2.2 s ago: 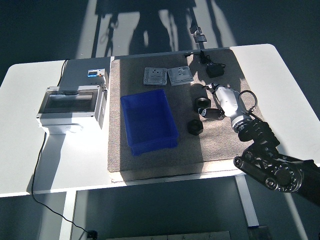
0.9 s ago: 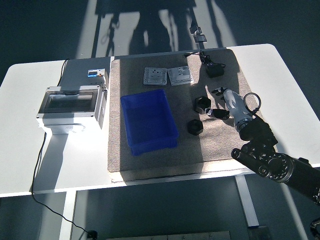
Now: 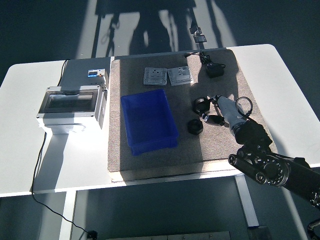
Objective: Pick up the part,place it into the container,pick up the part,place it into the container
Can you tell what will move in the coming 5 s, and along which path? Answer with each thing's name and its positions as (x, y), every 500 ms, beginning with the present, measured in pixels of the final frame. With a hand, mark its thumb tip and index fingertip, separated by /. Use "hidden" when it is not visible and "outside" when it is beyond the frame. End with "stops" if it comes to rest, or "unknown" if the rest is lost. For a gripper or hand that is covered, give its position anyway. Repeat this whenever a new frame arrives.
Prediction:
large black hex nut: (202, 106) (195, 104) stops
black hex nut: (195, 127) (188, 125) stops
five-fingered robot hand: (201, 113)/(207, 100) (194, 113)/(202, 98) (194, 106)/(202, 89) (183, 109)/(185, 91) (190, 112)/(190, 94) (191, 113)/(197, 88) (192, 115)/(198, 97) (192, 115)/(198, 98) (192, 114)/(200, 98) (196, 112)/(204, 103) (202, 107)/(210, 105)

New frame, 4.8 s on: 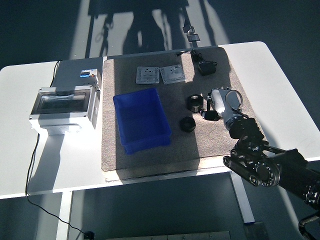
five-fingered robot hand: (201, 110)/(207, 106) (204, 103)/(214, 103) (195, 107)/(204, 90) (190, 112)/(198, 90) (190, 115)/(200, 98) (191, 114)/(201, 100) (191, 114)/(200, 100) (192, 116)/(198, 103) (192, 116)/(197, 103) (188, 115)/(194, 105) (186, 115)/(193, 106)

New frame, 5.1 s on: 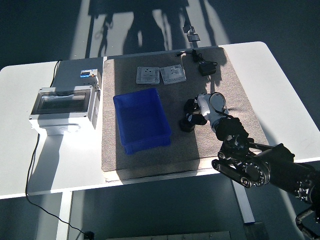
large black hex nut: (192, 107) (190, 109) (189, 107) (191, 103) (195, 100) (181, 101) (162, 99) (144, 107) (140, 123) (142, 136) (142, 136)
five-fingered robot hand: (186, 115)/(194, 106) (185, 116)/(191, 106) (184, 111)/(190, 103) (188, 104)/(194, 98) (193, 101)/(199, 96) (181, 101)/(187, 96) (163, 101)/(168, 93) (144, 110)/(147, 101) (140, 120)/(143, 109) (159, 123)/(163, 112) (185, 126)/(189, 114)

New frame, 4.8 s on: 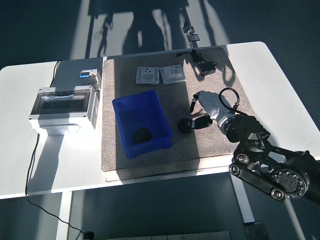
black hex nut: (186, 126) (186, 126) (186, 126) (186, 126) (186, 126) (184, 118) (174, 95) (147, 106) (140, 110) (137, 112) (137, 112)
five-fingered robot hand: (186, 124)/(190, 113) (185, 129)/(188, 117) (183, 134)/(186, 121) (182, 137)/(186, 123) (182, 137)/(185, 123) (180, 128)/(182, 115) (170, 105)/(173, 93) (148, 118)/(148, 101) (151, 123)/(151, 97) (163, 115)/(168, 88) (213, 107)/(214, 88)

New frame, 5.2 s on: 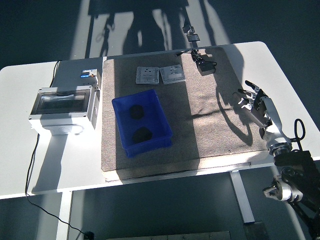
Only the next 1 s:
five-fingered robot hand: (242, 106)/(238, 91) (288, 85)/(272, 84) (315, 92)/(298, 85)

